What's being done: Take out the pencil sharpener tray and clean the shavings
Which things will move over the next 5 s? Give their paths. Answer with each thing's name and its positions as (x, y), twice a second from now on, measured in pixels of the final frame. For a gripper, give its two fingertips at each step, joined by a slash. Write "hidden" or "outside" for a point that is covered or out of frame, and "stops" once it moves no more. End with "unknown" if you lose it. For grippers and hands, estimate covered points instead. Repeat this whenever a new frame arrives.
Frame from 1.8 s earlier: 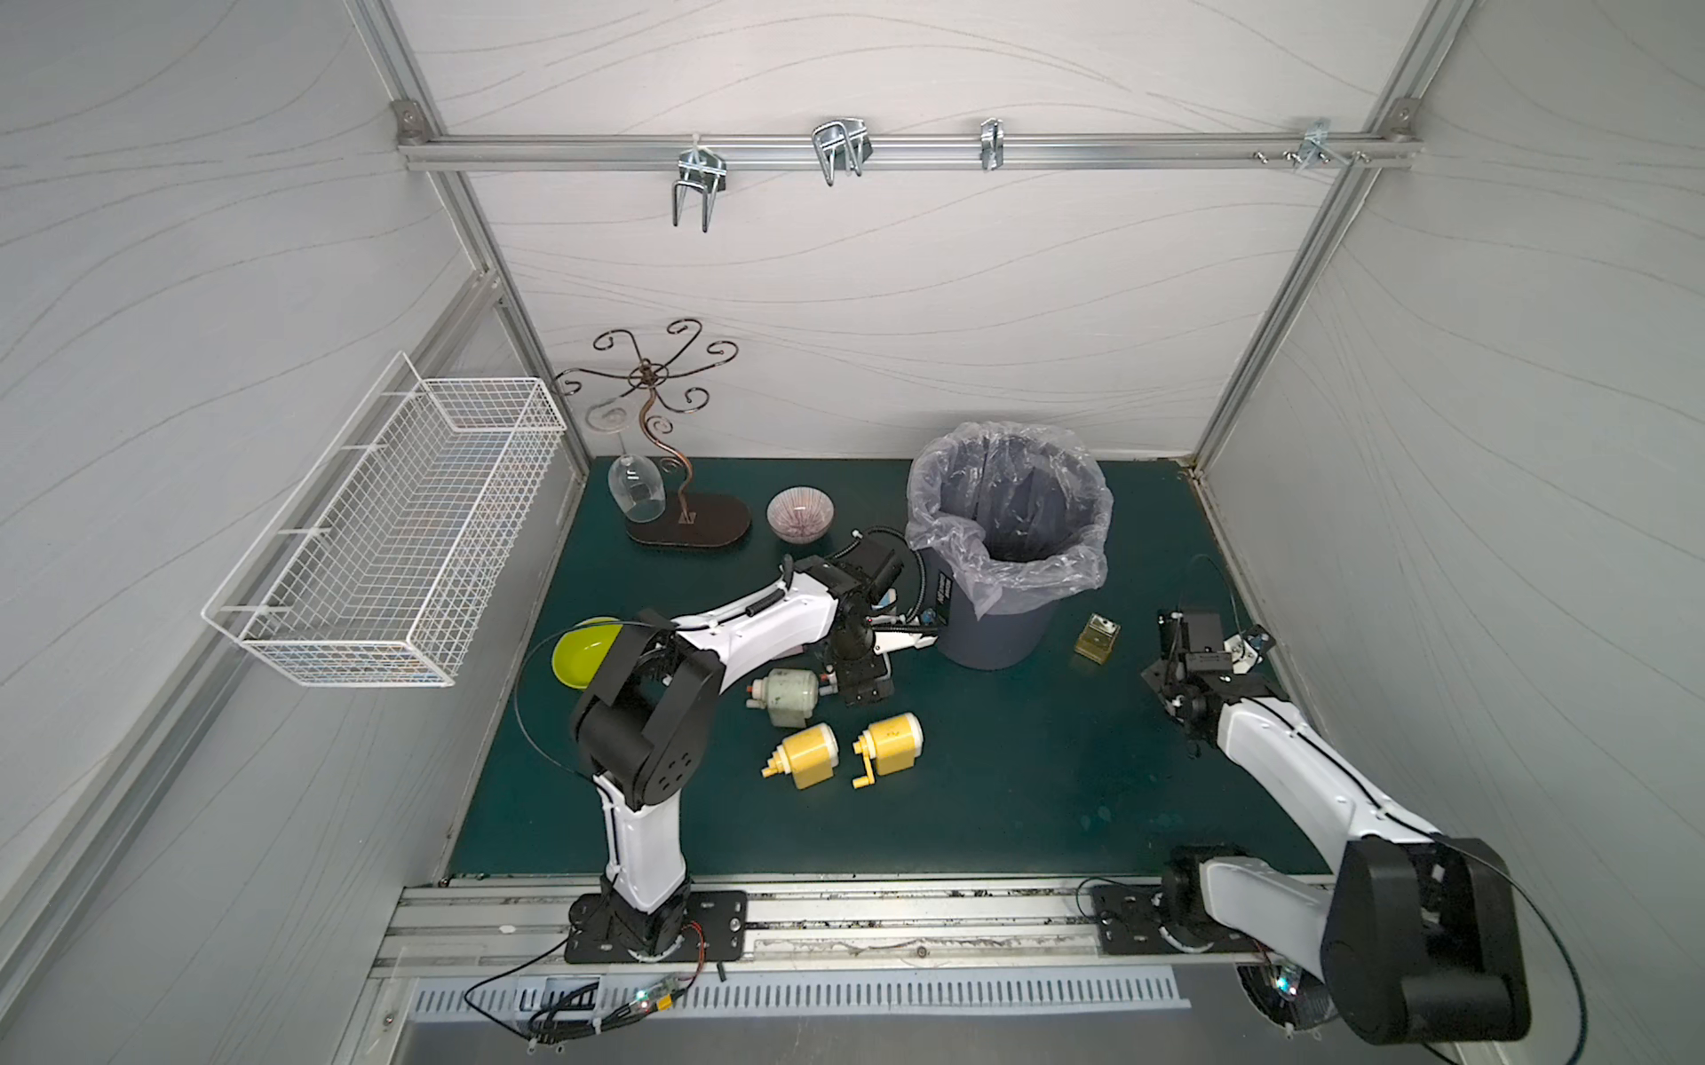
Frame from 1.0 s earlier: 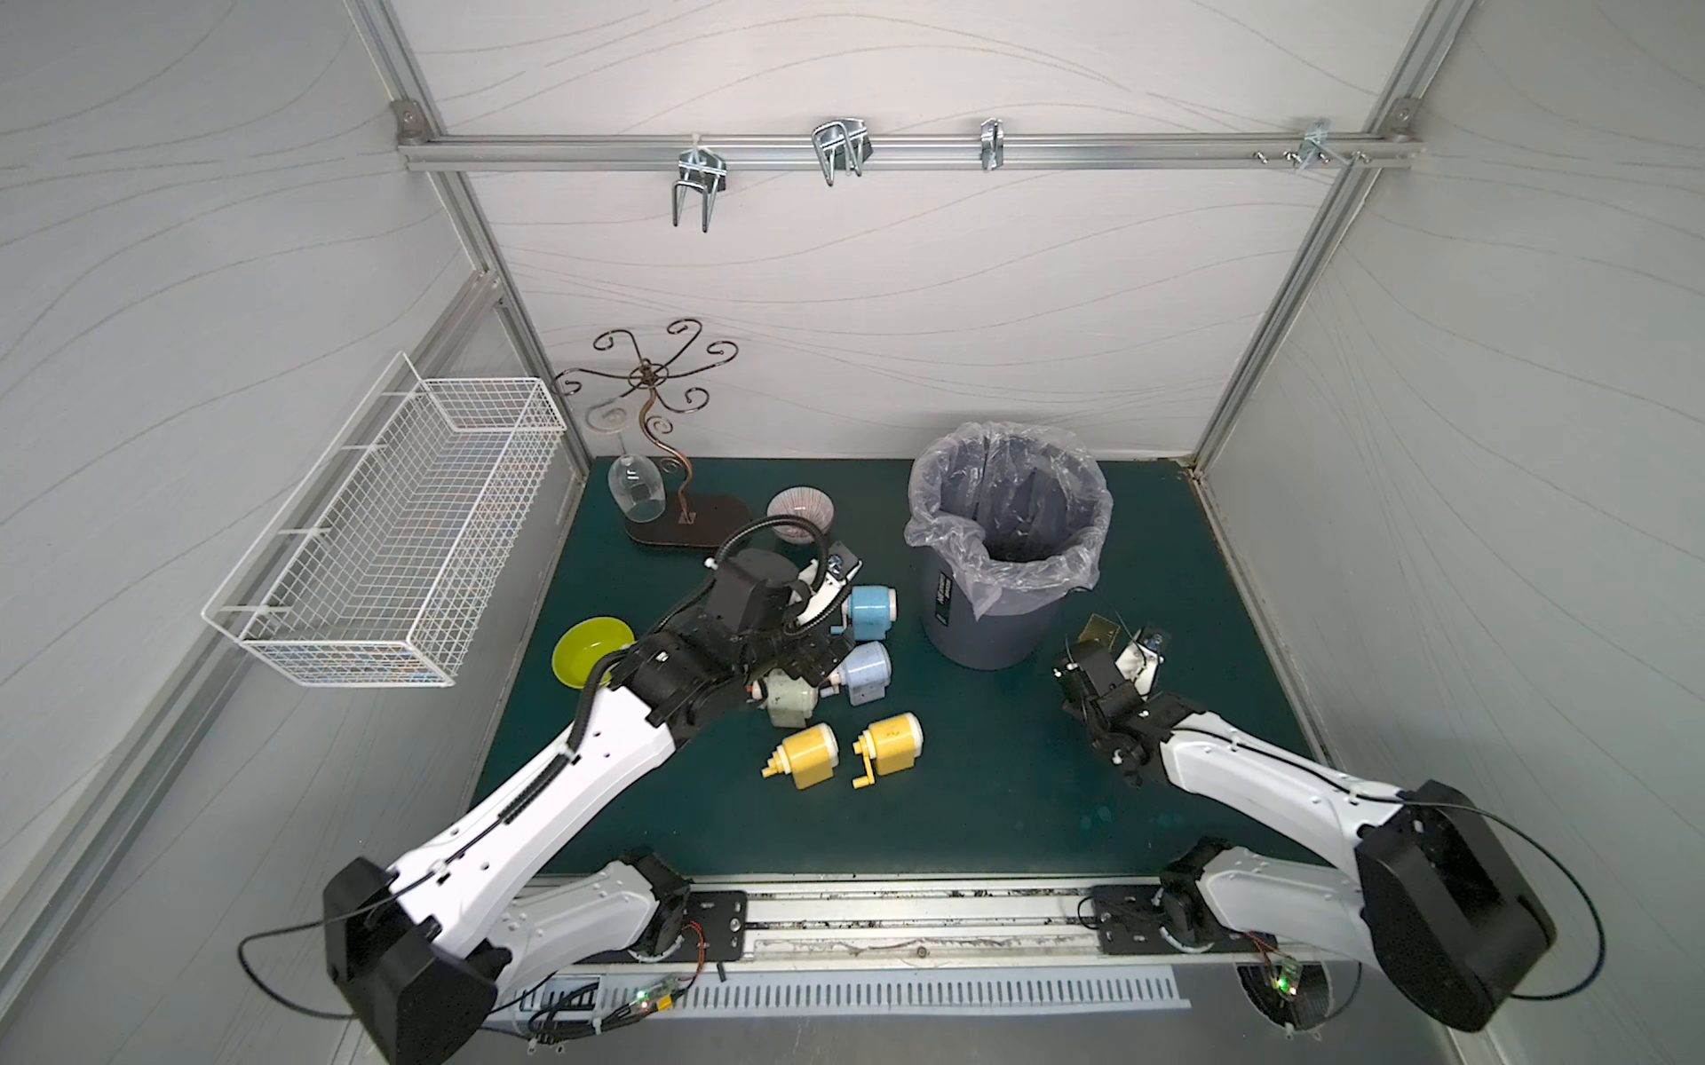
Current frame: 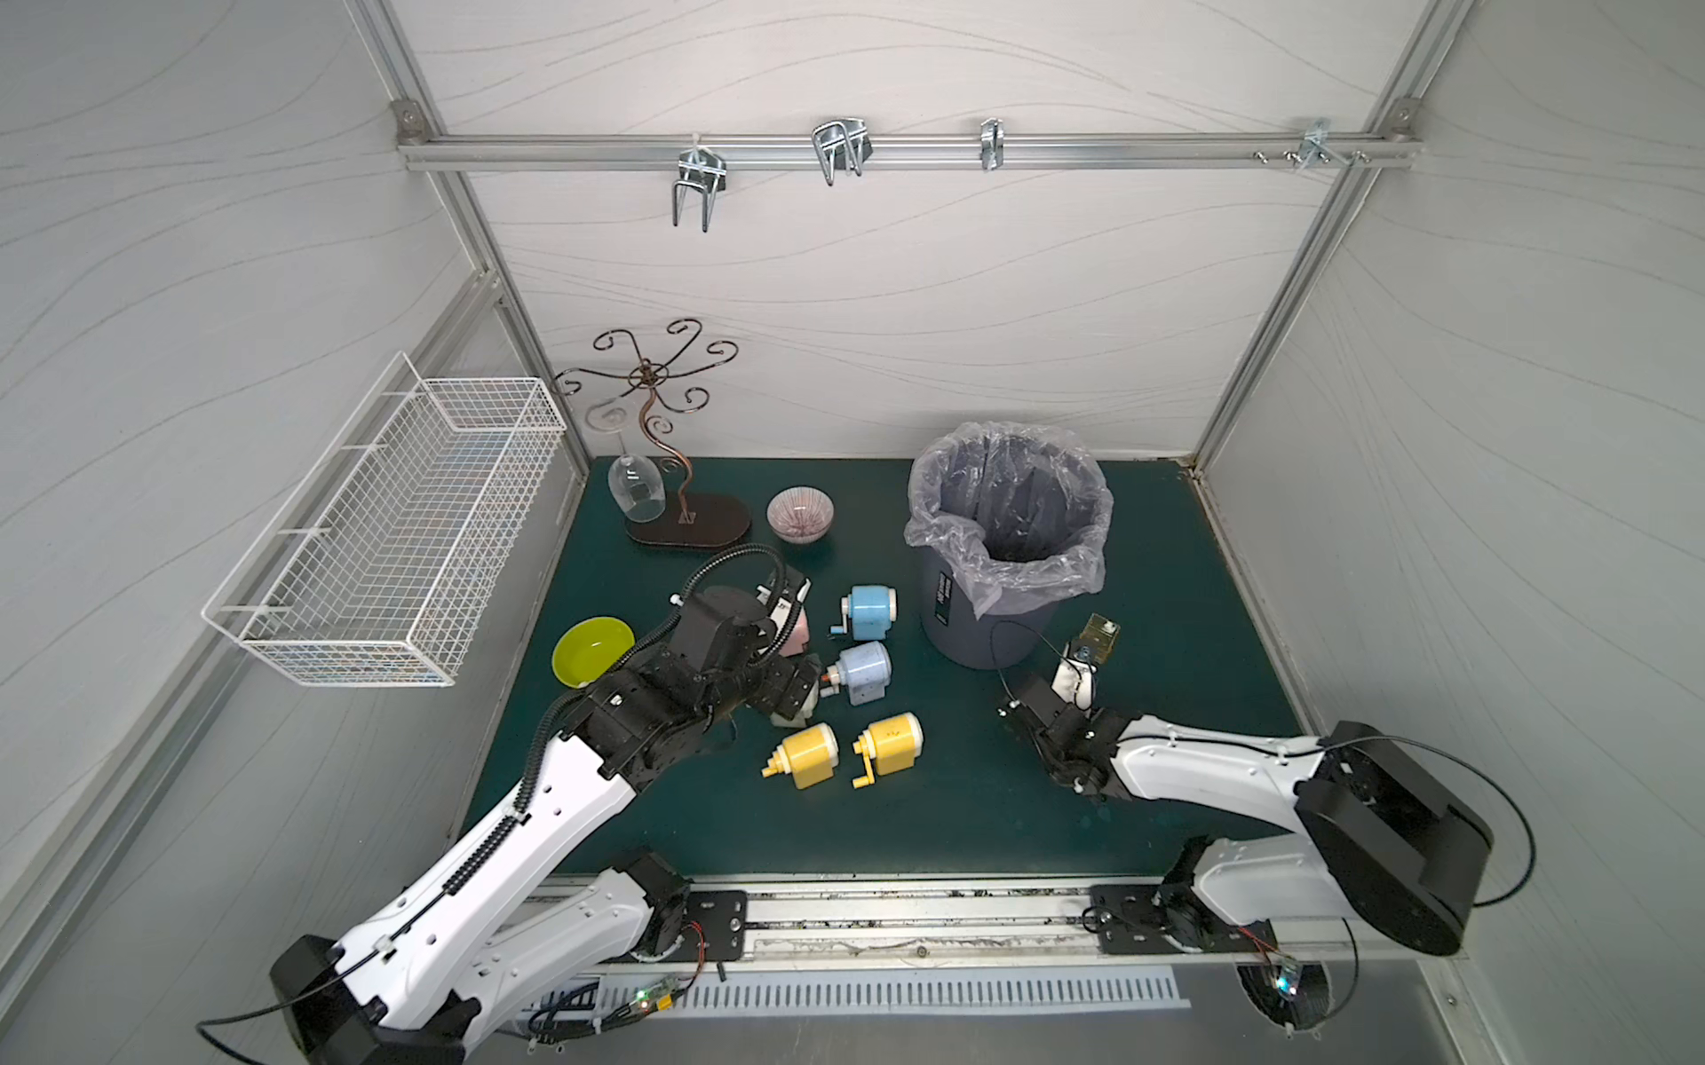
blue pencil sharpener: (869, 612) (869, 612) (869, 612) (869, 612) (869, 612) (870, 605) (869, 608) (858, 670) (850, 744) (851, 758) (853, 761)
left gripper: (799, 714)/(813, 679) (815, 714)/(839, 676) (833, 687)/(849, 649) (852, 661)/(859, 622) (869, 636)/(869, 596) (869, 626)/(869, 588) (865, 629)/(867, 589) (857, 695)/(855, 650) (856, 772)/(843, 724) (859, 789)/(845, 738) (861, 791)/(848, 741)
right gripper: (1023, 730)/(1015, 695) (1063, 711)/(1063, 676) (1082, 712)/(1082, 674) (1101, 713)/(1101, 673) (1119, 713)/(1119, 671) (1119, 710)/(1119, 667) (1095, 708)/(1090, 662) (1022, 762)/(1014, 690) (940, 829)/(942, 730) (899, 804)/(911, 714) (886, 808)/(897, 726)

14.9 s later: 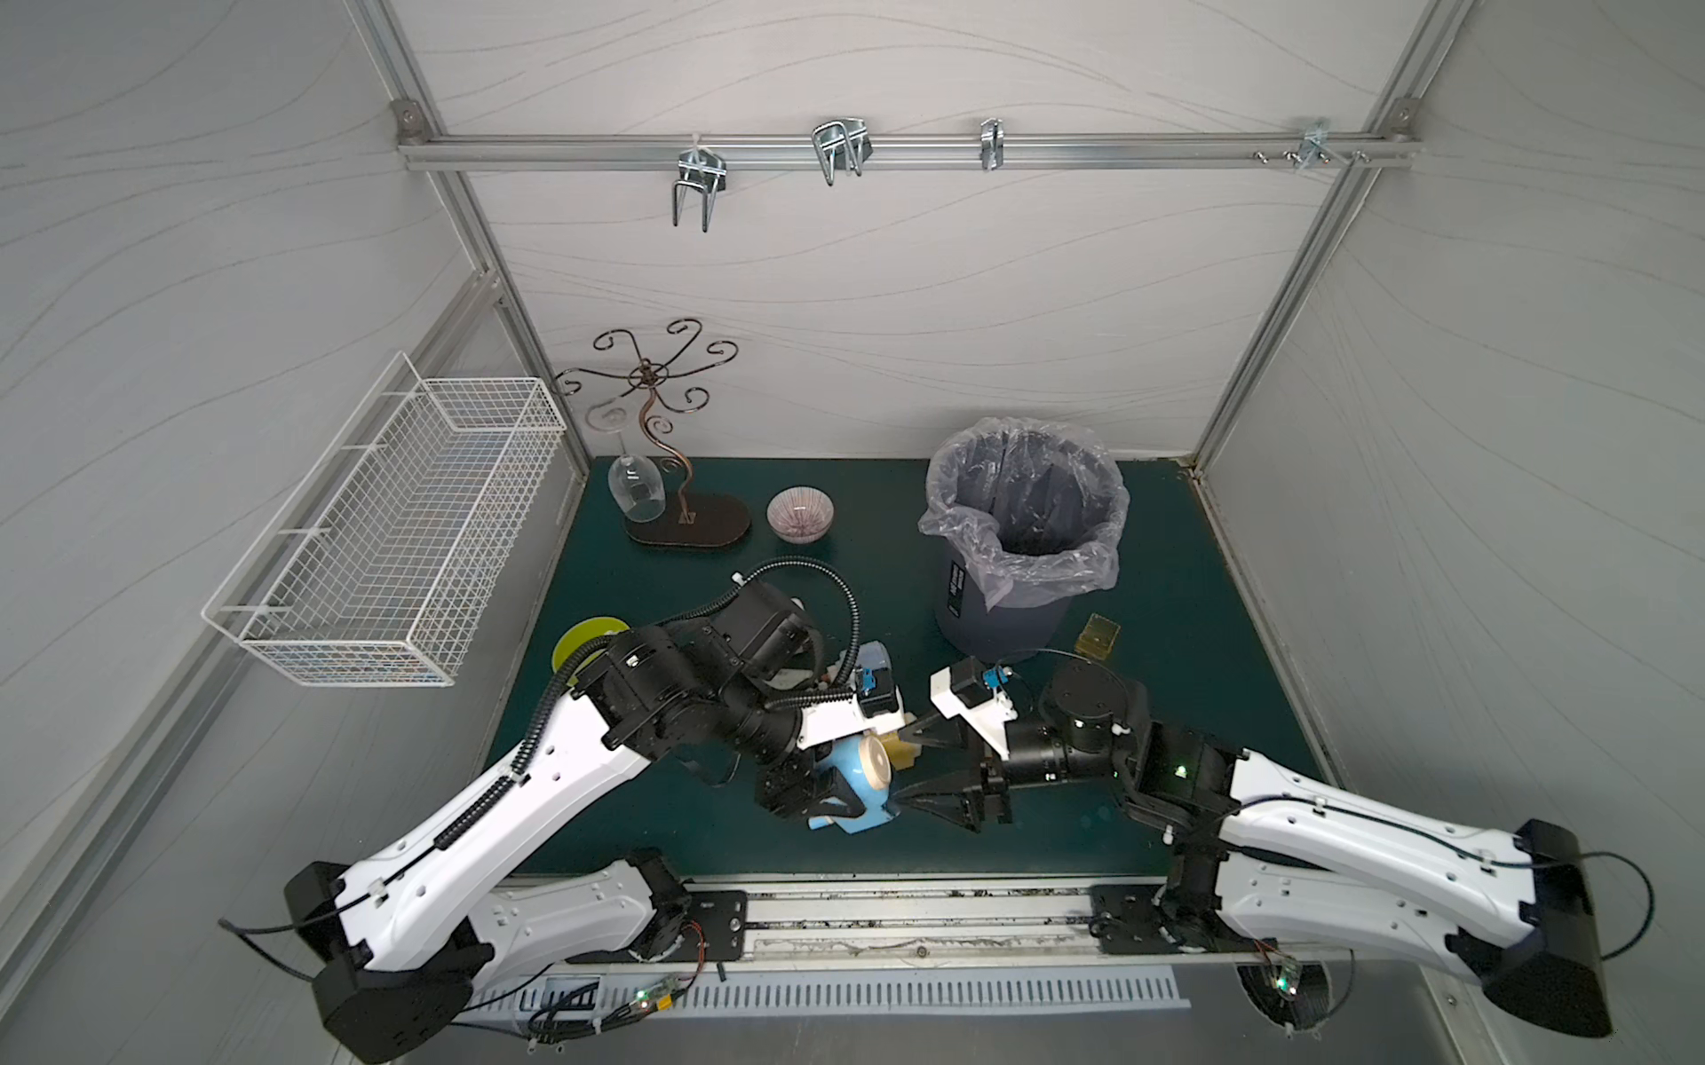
right gripper: (890, 796)/(898, 735) (894, 817)/(892, 754) (895, 825)/(891, 760) (893, 822)/(891, 760) (890, 820)/(891, 764) (887, 815)/(892, 770) (888, 812)/(892, 771) (888, 821)/(891, 766) (882, 817)/(886, 778) (881, 813)/(882, 782) (893, 827)/(890, 769)

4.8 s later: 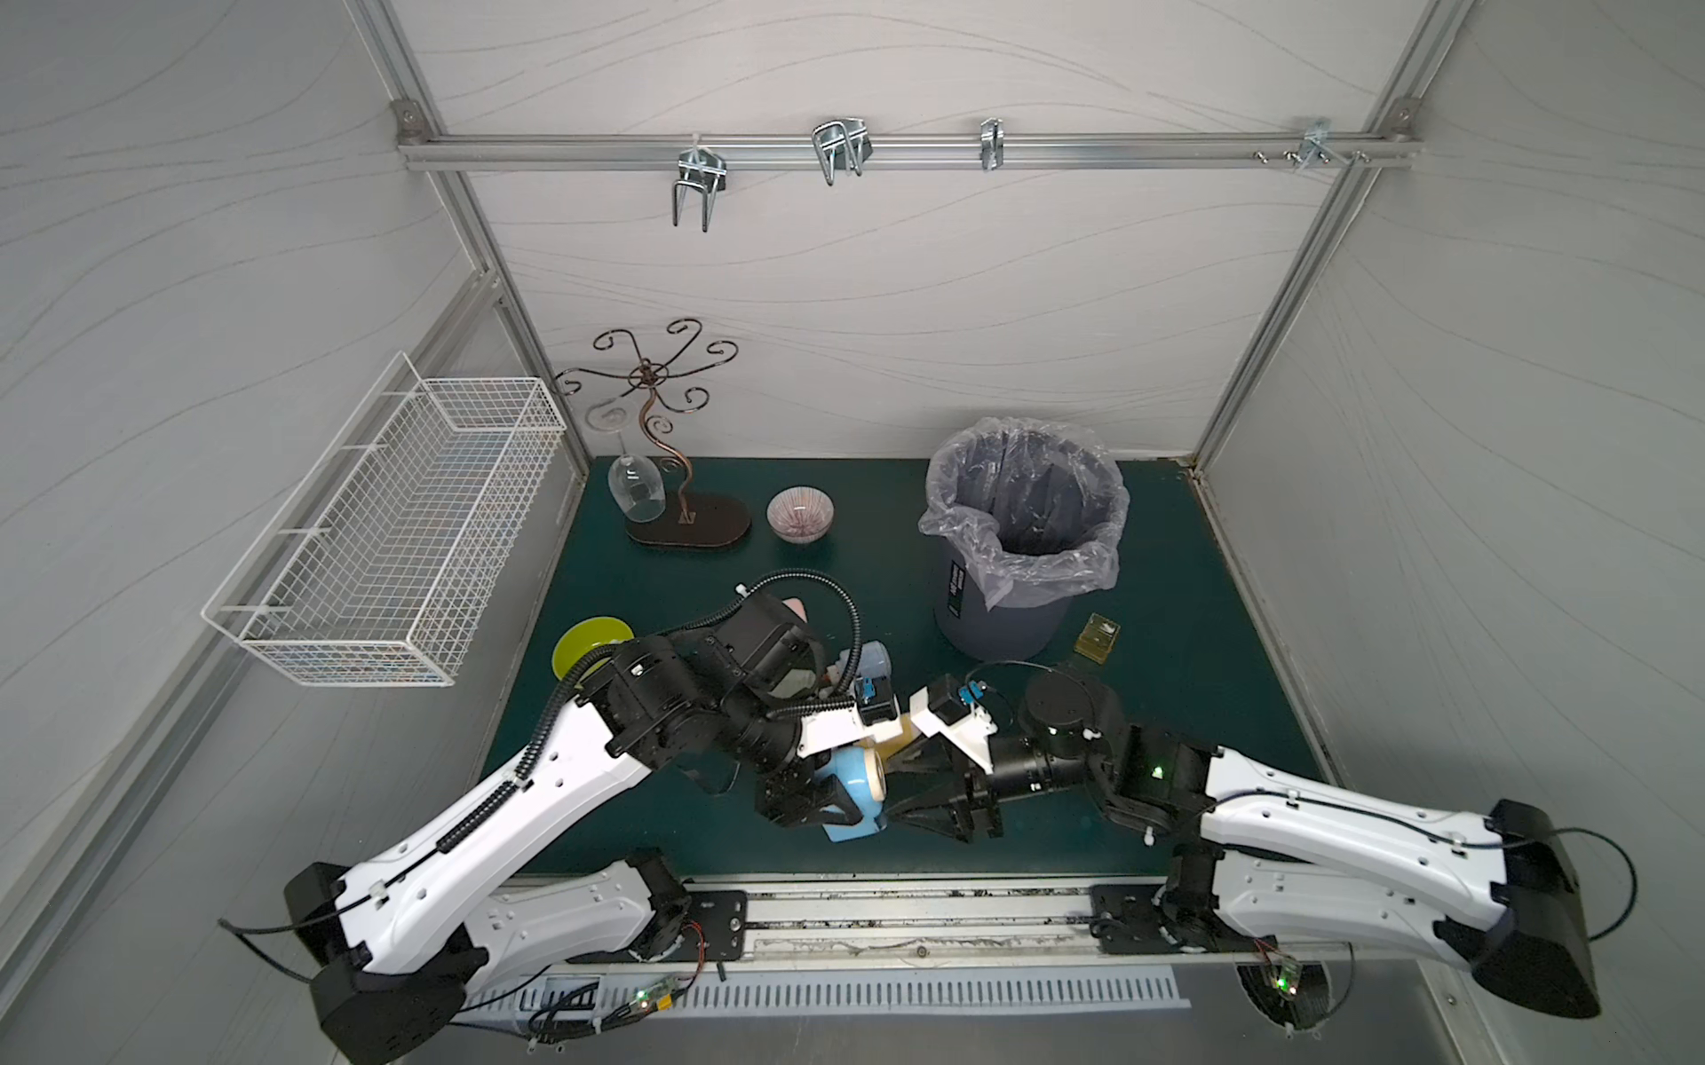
right gripper: (885, 817)/(887, 769) (906, 841)/(895, 769) (892, 825)/(900, 751) (892, 828)/(898, 761) (900, 817)/(906, 764) (904, 814)/(903, 769) (910, 835)/(904, 768) (915, 848)/(905, 773) (905, 851)/(902, 776) (898, 845)/(900, 779) (895, 838)/(900, 785)

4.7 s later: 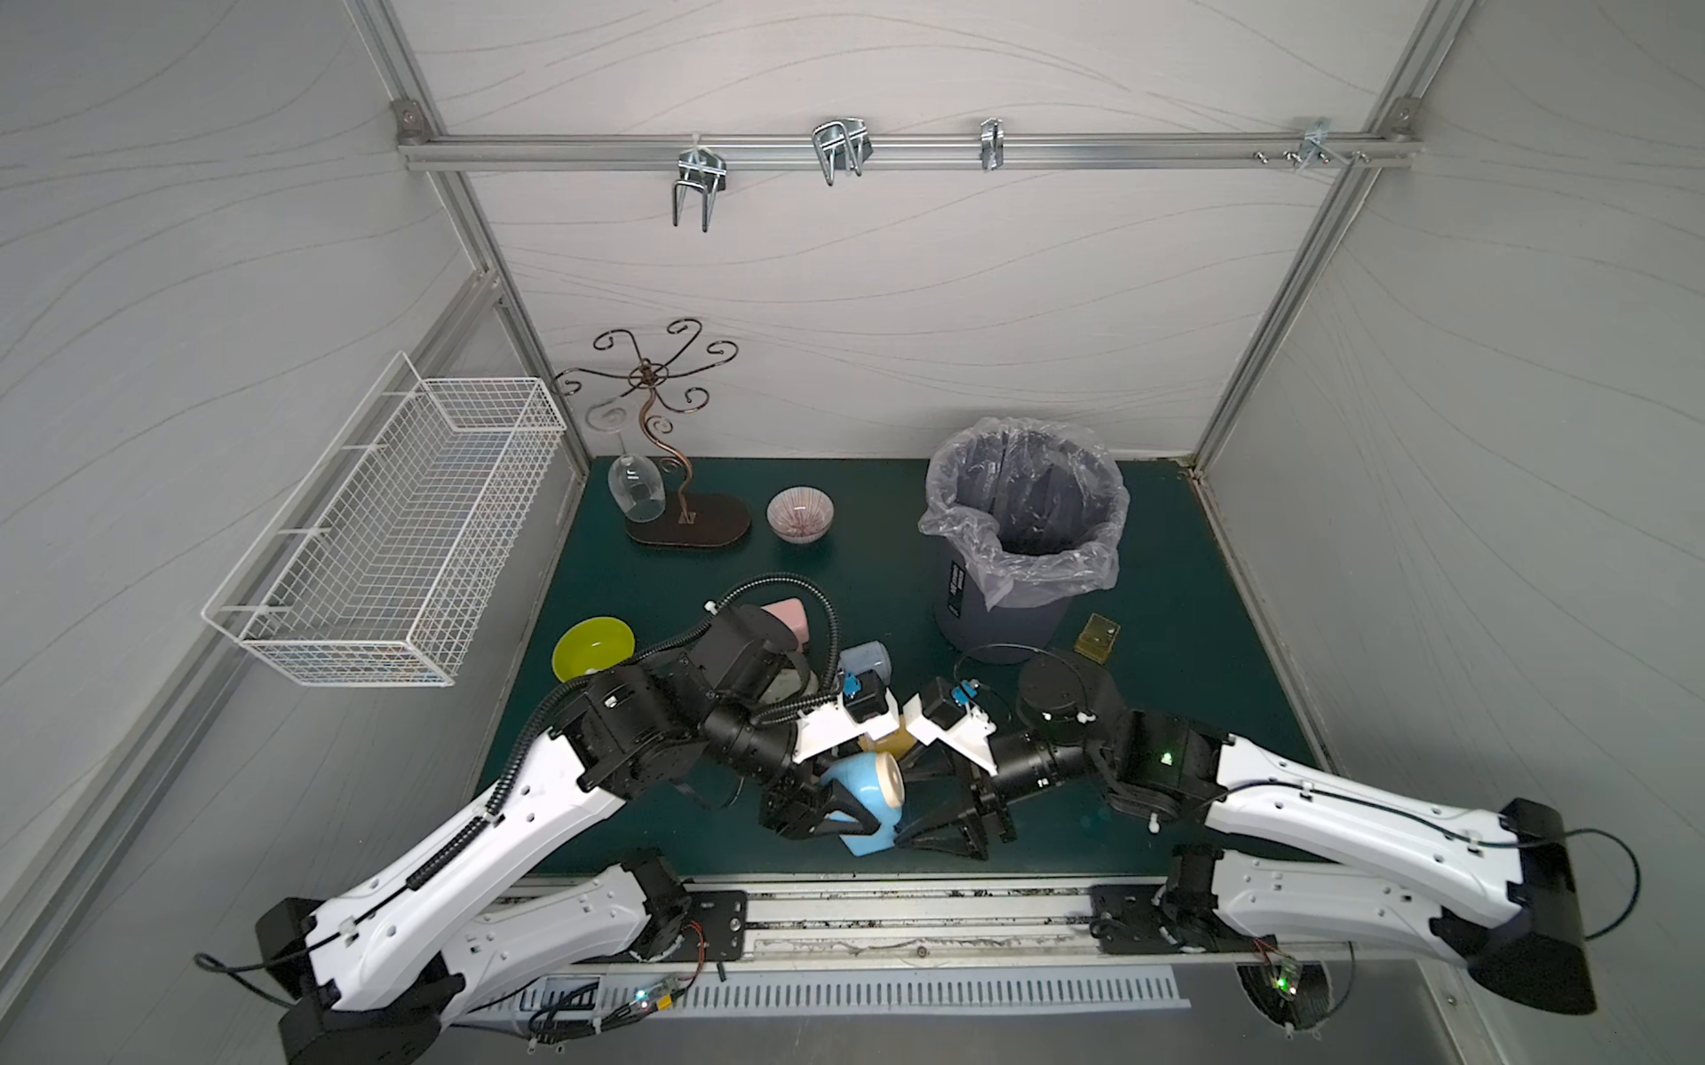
clear blue shavings tray: (879, 823) (878, 823) (878, 821) (886, 813) (905, 802) (931, 783) (952, 700) (998, 555) (1057, 485) (1052, 480) (1052, 464)
right gripper: (895, 841)/(900, 780) (895, 835)/(900, 788) (897, 829)/(902, 791) (903, 820)/(908, 775) (918, 813)/(912, 767) (944, 804)/(932, 756) (963, 725)/(964, 677) (1004, 576)/(1007, 540) (1072, 503)/(1065, 470) (1066, 511)/(1069, 457) (1063, 494)/(1071, 438)

